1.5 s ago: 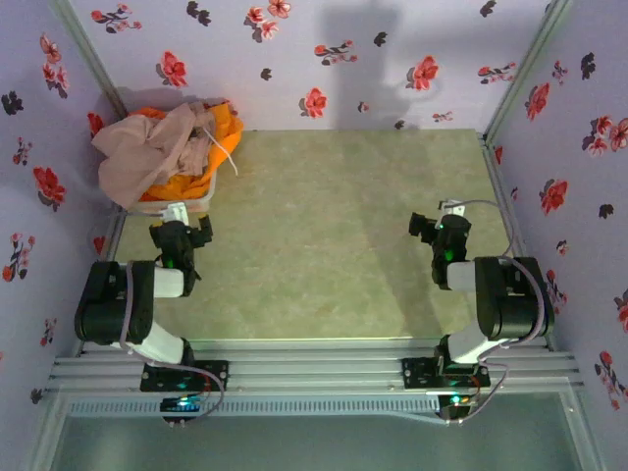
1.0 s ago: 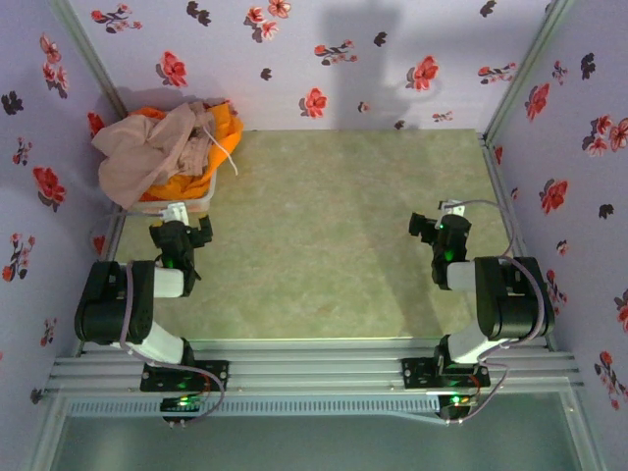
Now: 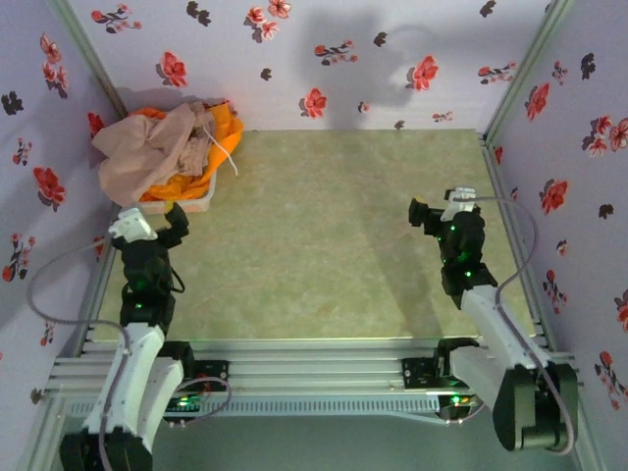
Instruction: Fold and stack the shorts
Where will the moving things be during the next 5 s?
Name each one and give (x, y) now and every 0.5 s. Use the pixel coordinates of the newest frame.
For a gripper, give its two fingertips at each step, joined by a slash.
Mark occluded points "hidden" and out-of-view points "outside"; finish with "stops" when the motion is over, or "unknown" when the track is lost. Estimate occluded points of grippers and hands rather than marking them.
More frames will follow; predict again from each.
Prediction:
pink shorts: (157, 150) (157, 150) (157, 150) (157, 147) (188, 141) (235, 167) (283, 201) (332, 235) (341, 241) stops
robot's left gripper: (130, 218)/(167, 202) (125, 145)/(168, 135) (160, 149)/(192, 151) (166, 149)/(166, 149) (191, 63)/(192, 63) (318, 65)/(318, 65) (314, 180)/(314, 180) (271, 193)/(299, 207) (232, 243)/(261, 240) (236, 253)/(258, 246) (246, 249)/(264, 242)
robot's right gripper: (421, 198)/(458, 202) (396, 217)/(431, 216) (392, 222)/(427, 221) (392, 223)/(427, 222) (392, 221)/(426, 220) (399, 203)/(436, 202) (395, 210)/(430, 208) (366, 222)/(399, 216) (356, 212)/(381, 209) (356, 221)/(374, 221) (357, 222)/(370, 222)

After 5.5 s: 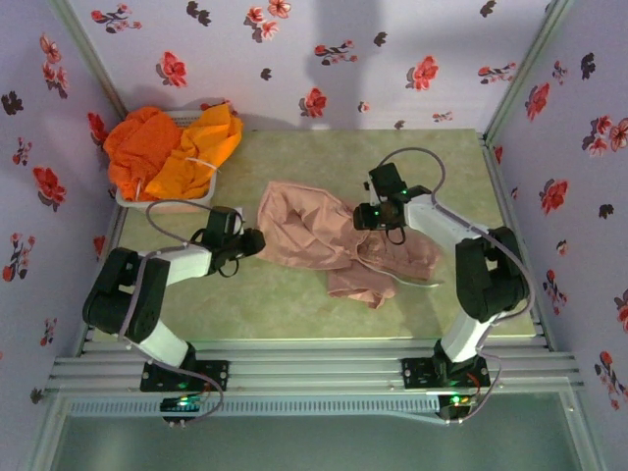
pink shorts: (341, 241) (342, 236) (342, 238) (341, 239) (342, 239) (338, 218) (319, 145) (307, 161) (309, 175) (333, 187) (356, 199)
robot's left gripper: (256, 241)/(262, 239) (252, 222)/(252, 222) (251, 229)/(251, 229) (251, 231)/(251, 231) (251, 232)/(251, 232) (246, 195)/(246, 195) (171, 70)/(171, 70) (119, 14)/(119, 14) (211, 77)/(212, 77) (269, 103)/(271, 103) (250, 106)/(281, 103)
robot's right gripper: (359, 222)/(375, 222) (359, 219)/(375, 217) (357, 229)/(372, 228) (356, 227)/(370, 226) (356, 224)/(359, 224) (366, 185)/(367, 185) (421, 99)/(422, 98) (431, 107)/(432, 106) (421, 158)/(422, 158) (435, 161)/(436, 161) (457, 131)/(485, 148)

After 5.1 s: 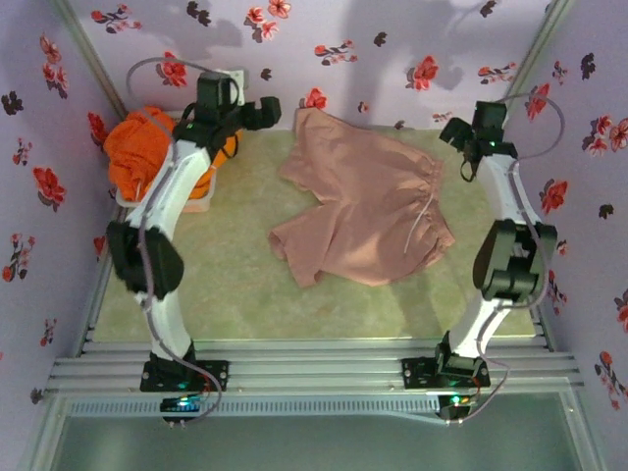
pink shorts: (361, 201) (361, 201) (361, 201) (359, 200) (355, 197) (351, 194) (347, 192) (346, 191) (338, 199) stops
robot's left gripper: (242, 108)/(275, 105) (256, 223)/(284, 220) (267, 236)/(283, 233) (275, 216)/(275, 216) (251, 122)/(278, 117) (245, 215)/(268, 209) (263, 231)/(276, 228) (269, 214)/(269, 214) (228, 214)/(256, 214) (215, 261)/(241, 250) (236, 269)/(250, 257)
robot's right gripper: (452, 132)/(480, 149) (397, 182)/(427, 194) (378, 215)/(409, 220) (378, 221)/(409, 226) (381, 227)/(412, 231) (369, 232)/(400, 234) (365, 231)/(397, 231) (367, 231)/(399, 230) (369, 232)/(402, 232) (363, 241)/(395, 240) (360, 242)/(393, 241)

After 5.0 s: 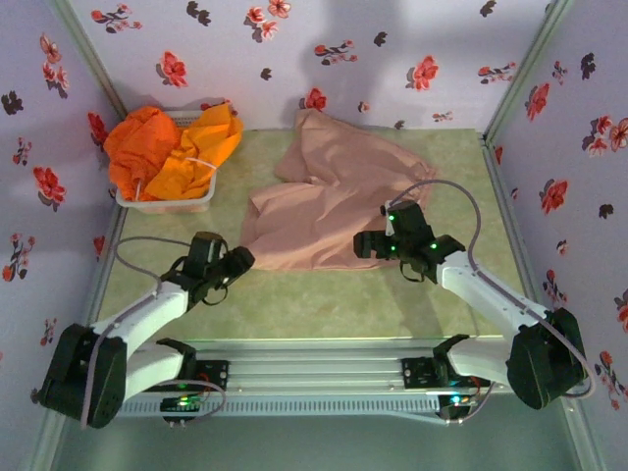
pink shorts: (338, 200) (338, 200) (338, 200) (338, 199) (338, 198) (332, 182) (322, 157) (324, 196) (306, 140) (292, 114) (325, 192)
robot's left gripper: (236, 269)/(249, 257) (246, 264)/(252, 258) (245, 248)/(245, 248) (244, 252)/(245, 251) (244, 253)/(245, 253) (233, 203)/(233, 203) (189, 123)/(190, 122) (212, 139)/(213, 139) (214, 62)/(214, 62) (159, 64)/(159, 64) (232, 205)/(233, 206)
robot's right gripper: (360, 242)/(393, 241) (361, 240)/(394, 238) (404, 240)/(428, 255) (414, 242)/(430, 257) (413, 237)/(421, 246) (422, 193)/(423, 194) (450, 126)/(452, 127) (413, 146)/(414, 147) (374, 78)/(375, 79) (427, 60)/(429, 60) (423, 186)/(425, 187)

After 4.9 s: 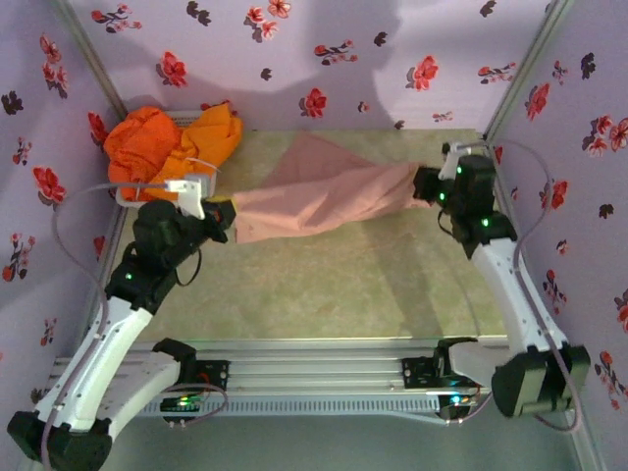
pink shorts: (325, 190) (326, 199) (339, 195) (350, 201) (350, 199) (350, 199) (346, 203) (337, 209) (334, 211) (333, 212) (332, 216)
robot's left gripper: (232, 197)/(233, 197) (242, 154)/(242, 154) (277, 112)/(278, 112) (282, 115)/(301, 113) (275, 141)/(304, 136) (287, 197)/(314, 190) (269, 222)/(296, 214) (242, 229)/(270, 217) (262, 218)/(288, 207) (259, 239)/(284, 227) (252, 249)/(276, 239)
robot's right gripper: (420, 169)/(422, 170) (441, 215)/(442, 215) (451, 216)/(453, 217) (452, 201)/(467, 213) (427, 187)/(449, 210) (398, 223)/(423, 241) (393, 225)/(420, 239) (384, 209)/(412, 221) (373, 175)/(398, 188) (372, 174)/(396, 188) (370, 177)/(392, 192)

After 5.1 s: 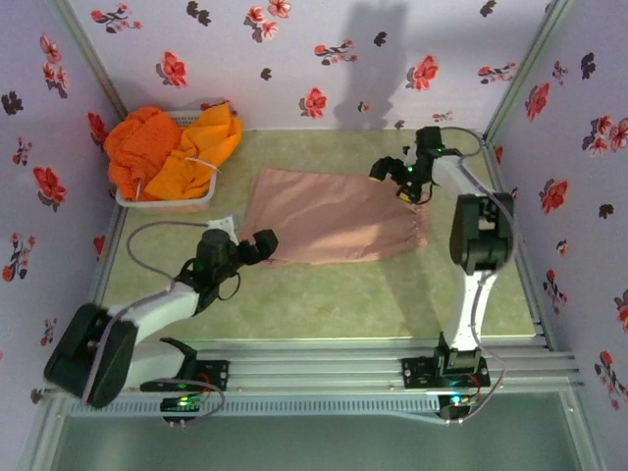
pink shorts: (332, 217) (332, 217) (332, 217) (330, 216) (339, 217) (350, 220) (358, 221) (341, 227) stops
robot's left gripper: (249, 242)/(274, 233) (236, 231)/(263, 230) (238, 238)/(265, 237) (239, 240)/(265, 239) (239, 239)/(265, 239) (239, 238)/(265, 237) (239, 238)/(265, 237) (238, 237)/(265, 236) (248, 214)/(275, 207) (292, 181)/(317, 179) (306, 190)/(325, 190)
robot's right gripper: (373, 178)/(396, 193) (419, 195)/(448, 208) (412, 222)/(428, 229) (406, 223)/(417, 228) (413, 222)/(416, 223) (448, 195)/(452, 194) (417, 169)/(420, 167) (302, 212)/(325, 192) (318, 190)/(352, 187) (359, 221)/(394, 224) (376, 233)/(411, 238)

